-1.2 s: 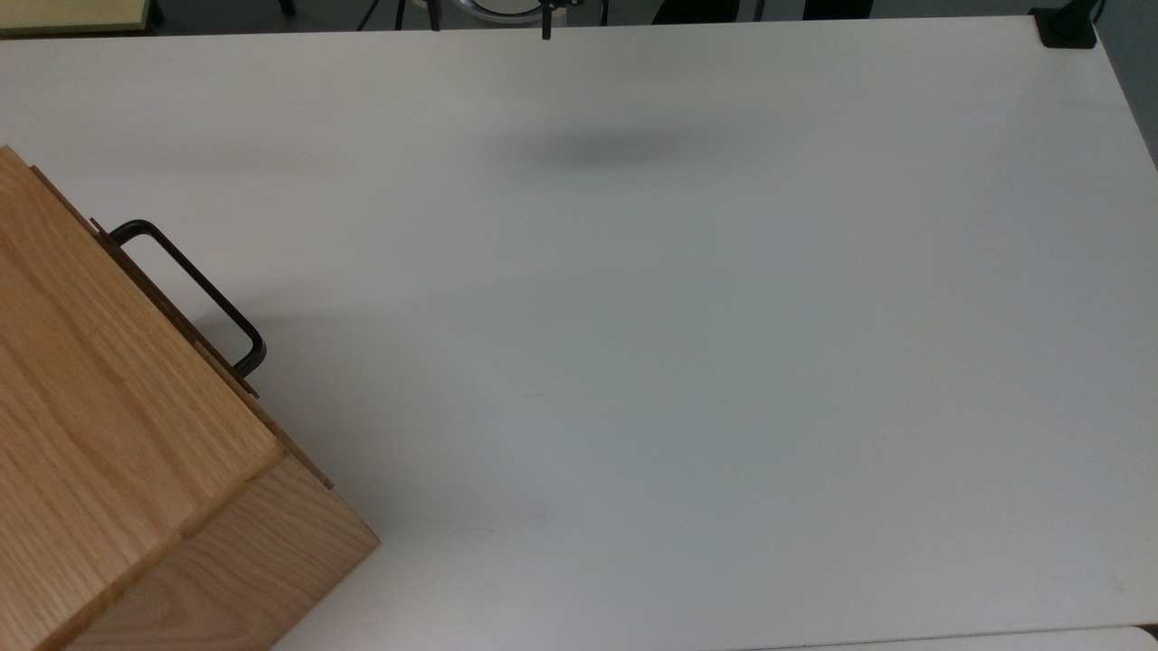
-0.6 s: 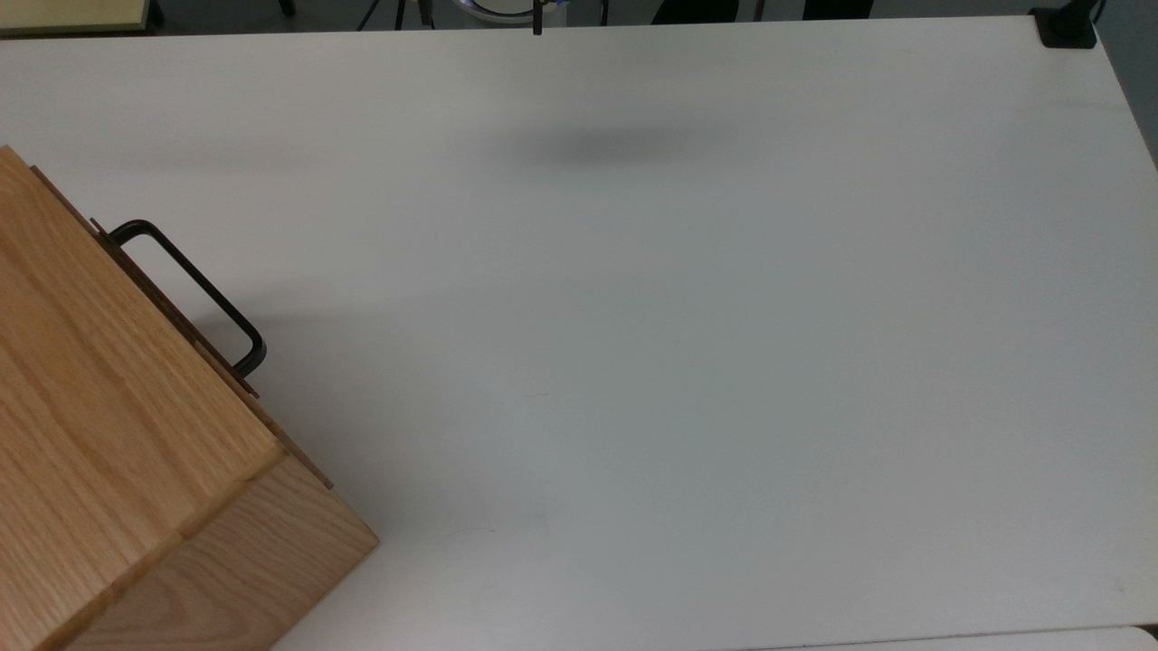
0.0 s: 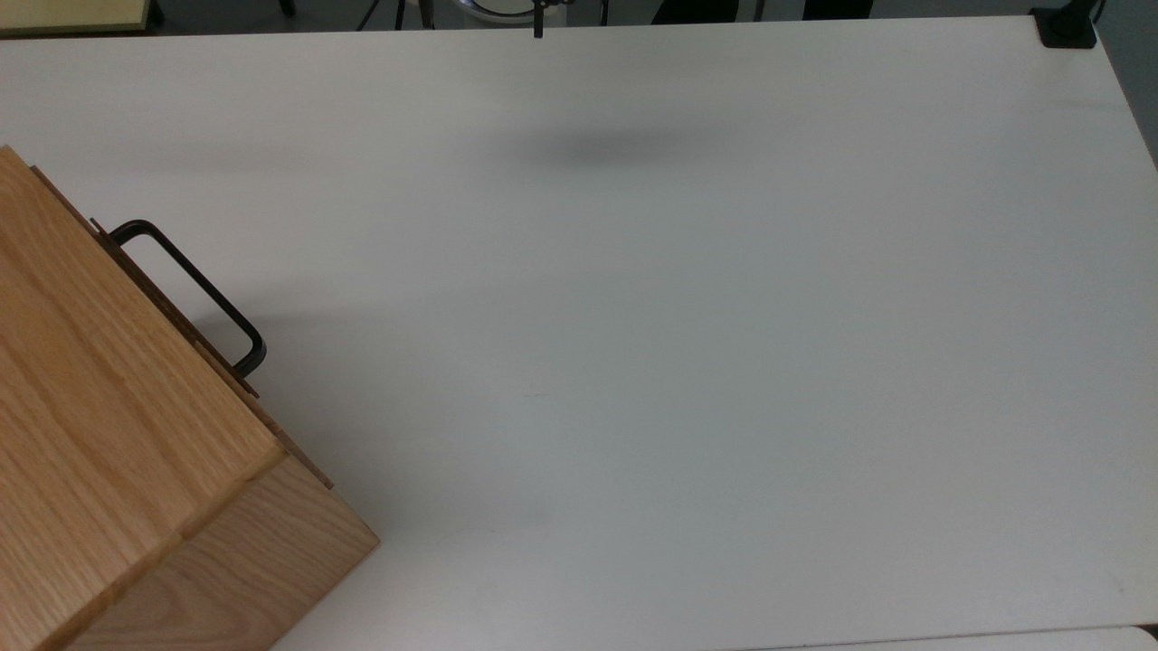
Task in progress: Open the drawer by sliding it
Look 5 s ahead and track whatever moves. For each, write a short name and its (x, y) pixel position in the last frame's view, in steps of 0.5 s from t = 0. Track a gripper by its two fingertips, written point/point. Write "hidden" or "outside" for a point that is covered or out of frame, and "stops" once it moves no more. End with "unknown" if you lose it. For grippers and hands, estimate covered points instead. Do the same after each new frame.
gripper: (437, 18)/(539, 28) (441, 82)/(547, 77) (381, 143)/(485, 135) (320, 245)/(409, 237) (252, 288)/(319, 281) (214, 300)/(267, 293) (200, 302)/(227, 298) (206, 300)/(221, 298) (195, 303)/(230, 297) (197, 300)/(213, 298) (204, 293)/(220, 291)

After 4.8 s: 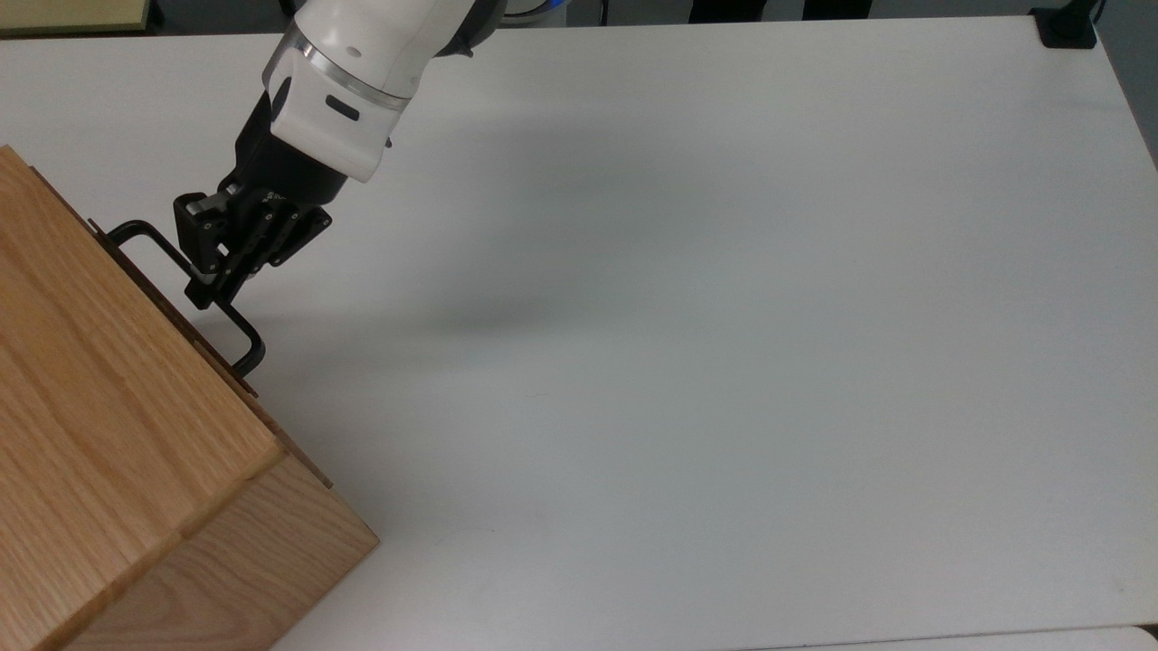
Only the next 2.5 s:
wooden drawer with black handle: (99, 385) (146, 349) (220, 292) (247, 273) (257, 266) (257, 266)
gripper: (198, 299)/(214, 297) (242, 266)/(257, 264) (317, 214)/(330, 213) (352, 191)/(365, 190) (377, 177)/(423, 173) (456, 97)/(516, 89)

